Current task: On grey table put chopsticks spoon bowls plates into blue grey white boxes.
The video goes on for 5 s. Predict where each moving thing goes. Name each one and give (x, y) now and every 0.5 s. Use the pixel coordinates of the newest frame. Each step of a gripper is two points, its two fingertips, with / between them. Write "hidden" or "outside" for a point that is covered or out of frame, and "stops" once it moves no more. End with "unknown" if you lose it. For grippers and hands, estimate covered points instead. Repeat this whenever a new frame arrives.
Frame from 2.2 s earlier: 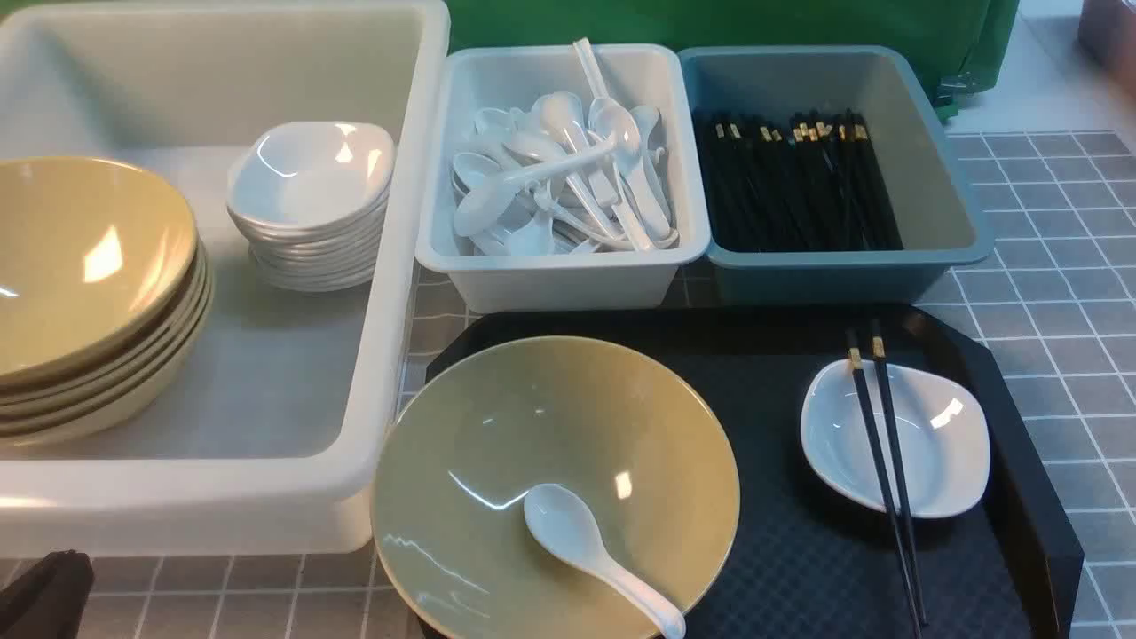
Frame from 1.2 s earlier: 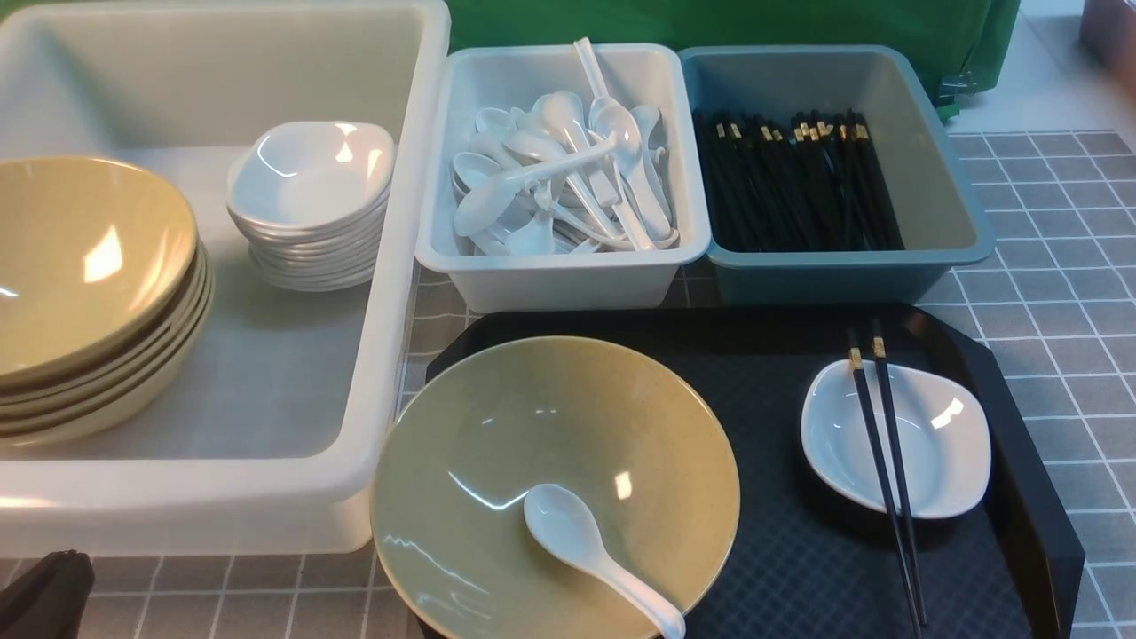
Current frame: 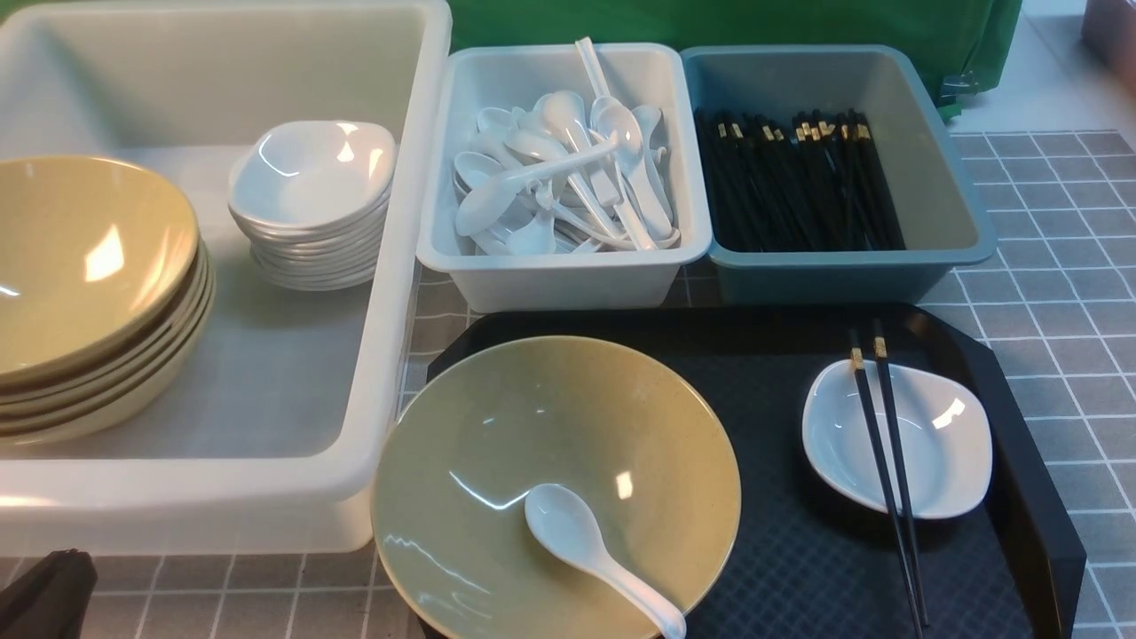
black chopstick with gold band: (886, 483) (886, 483) (886, 483) (886, 483) (886, 483) (886, 483) (886, 483) (897, 470) (919, 350) (902, 195) (868, 107)
black chopstick with gold band: (900, 472) (900, 472) (900, 472) (900, 472) (900, 472) (900, 472) (900, 472) (907, 461) (921, 341) (911, 185) (887, 99)
robot's left gripper: (77, 569)/(77, 569) (98, 510)/(98, 510) (67, 462)/(67, 462) (25, 450)/(25, 450) (347, 398)/(347, 398) (508, 432)/(508, 432) (518, 412)/(518, 412) (508, 439)/(508, 439) (536, 391)/(536, 391) (575, 194)/(575, 194) (551, 247)/(551, 247)
robot's right gripper: outside outside outside outside (965, 413)/(969, 409) (911, 418)/(957, 399) (856, 436)/(925, 422) (856, 450)/(898, 441) (863, 359)/(872, 356) (823, 238)/(834, 235) (780, 128)/(791, 124)

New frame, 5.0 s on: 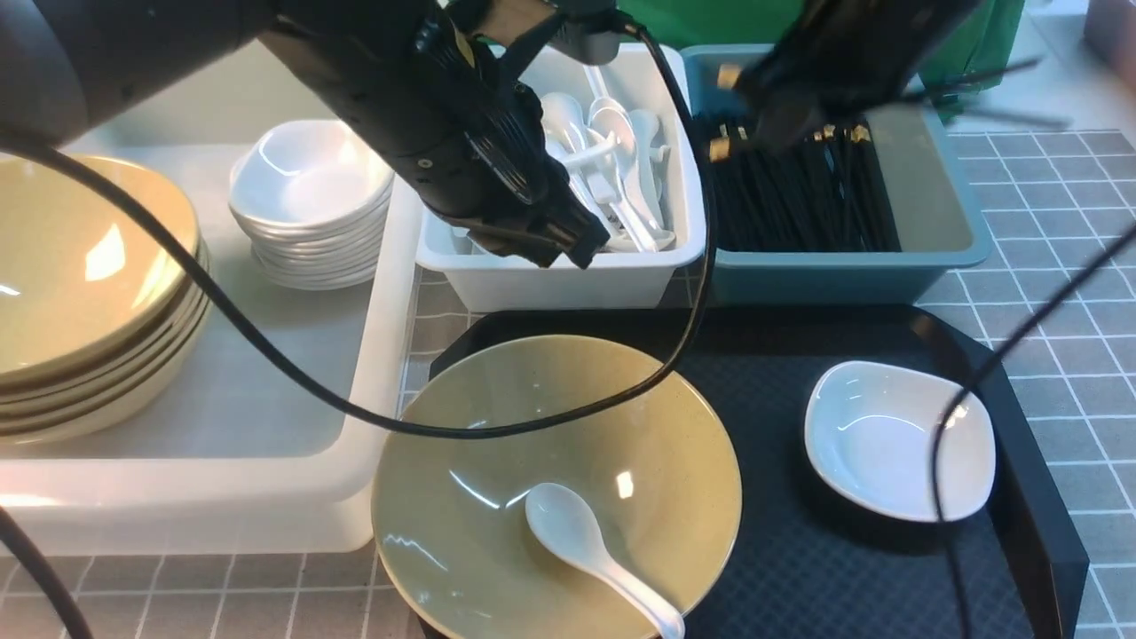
black chopstick with gold band: (868, 107) (909, 23) (774, 178) (781, 192) (781, 192) (781, 192) (781, 192) (781, 192) (781, 192) (781, 192) hidden
black chopstick with gold band: (887, 99) (927, 21) (808, 176) (813, 186) (813, 186) (813, 186) (813, 186) (813, 186) (813, 186) (813, 186) hidden
white soup spoon: (596, 556) (596, 556) (596, 556) (596, 556) (596, 556) (598, 553) (597, 469) (565, 167) stops
robot's left gripper: (551, 247)/(551, 247) (596, 196)/(596, 196) (604, 173)/(604, 173) (454, 135)/(454, 135) (251, 455)/(251, 455) (253, 478)/(253, 478) (261, 429)/(261, 429) (217, 230)/(217, 230) (344, 226)/(344, 226) (441, 227)/(473, 247) (518, 318)/(555, 375)
robot's right gripper: (780, 128)/(791, 124) (830, 34)/(842, 31) (758, 101)/(802, 94) (830, 58)/(896, 25) (645, 415)/(688, 365) (589, 585)/(629, 525) (596, 560)/(609, 537) (572, 140)/(593, 124) (556, 115)/(615, 96) (631, 139)/(692, 87) (802, 408)/(830, 359)

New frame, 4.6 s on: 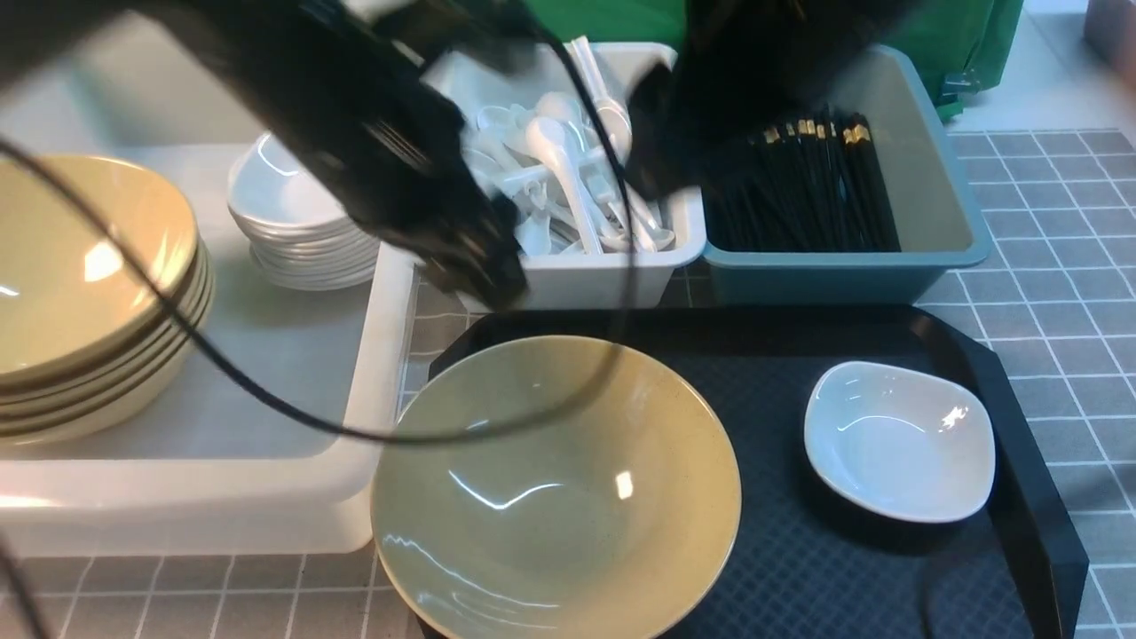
large tan bowl: (556, 492) (556, 493) (493, 290) (359, 131) (29, 165) (44, 248) stops
small white dish: (898, 440) (898, 440) (898, 440) (898, 440) (898, 440) (898, 440) (898, 440) (898, 440) (898, 442) (914, 447) (508, 170)
robot's left gripper: (471, 264)/(512, 299) (520, 337)/(555, 390) (564, 301)/(565, 303) outside outside outside outside/(14, 19) (660, 300)/(738, 340) (803, 367)/(870, 404) (858, 392)/(864, 395) outside
robot's right gripper: (642, 198)/(694, 144) (823, 420)/(850, 373) (842, 415)/(863, 372) (809, 357)/(812, 352) (765, 304)/(769, 299) (764, 303)/(767, 297) (785, 289)/(789, 283) outside outside outside (925, 355)/(929, 349)

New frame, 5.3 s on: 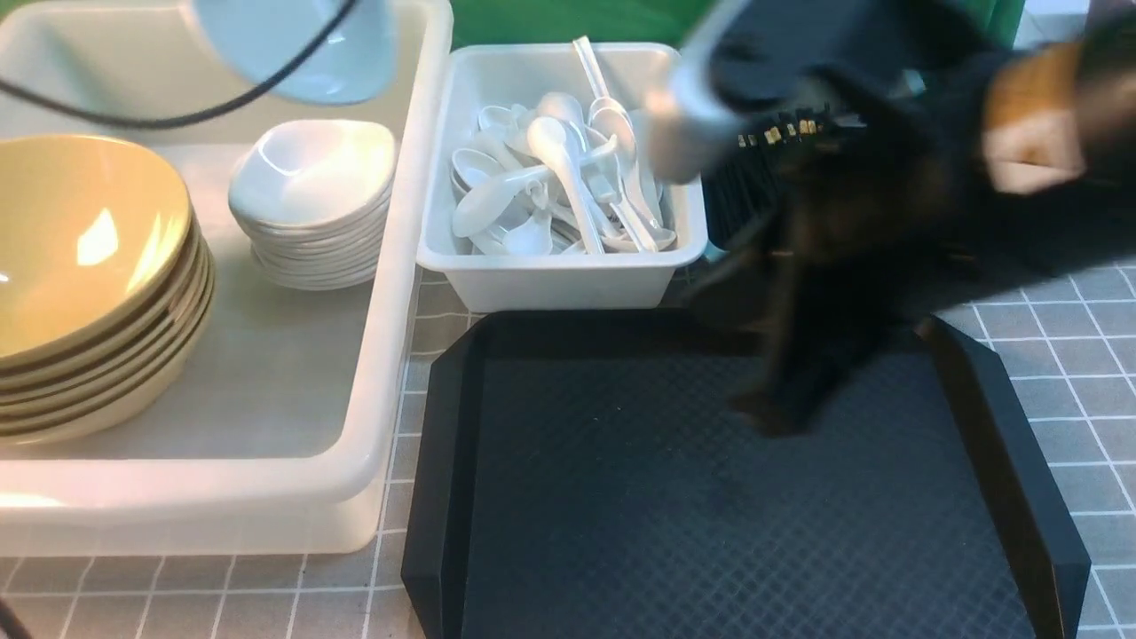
small white dish: (291, 21) (267, 88) (297, 150) (305, 169) stops
robot's left gripper: outside (263, 106)/(265, 107) (237, 126)/(305, 142) outside (0, 212)/(0, 212) outside outside stops
robot's right gripper: (700, 307)/(704, 301) (650, 334)/(653, 328) (648, 345)/(651, 339) (648, 344)/(652, 338) (681, 291)/(686, 283) (833, 265)/(840, 255) (912, 222)/(922, 208) (917, 212)/(929, 194) outside outside outside

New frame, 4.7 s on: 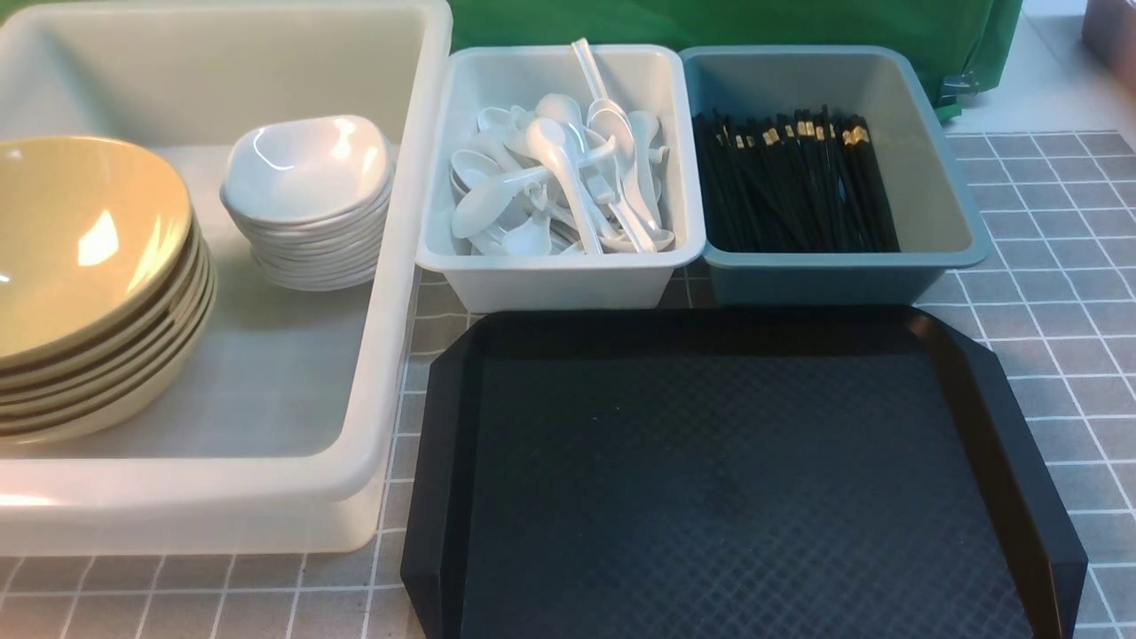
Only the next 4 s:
robot's left gripper: outside outside outside (20, 519)/(20, 519) (69, 570)/(69, 570) stops

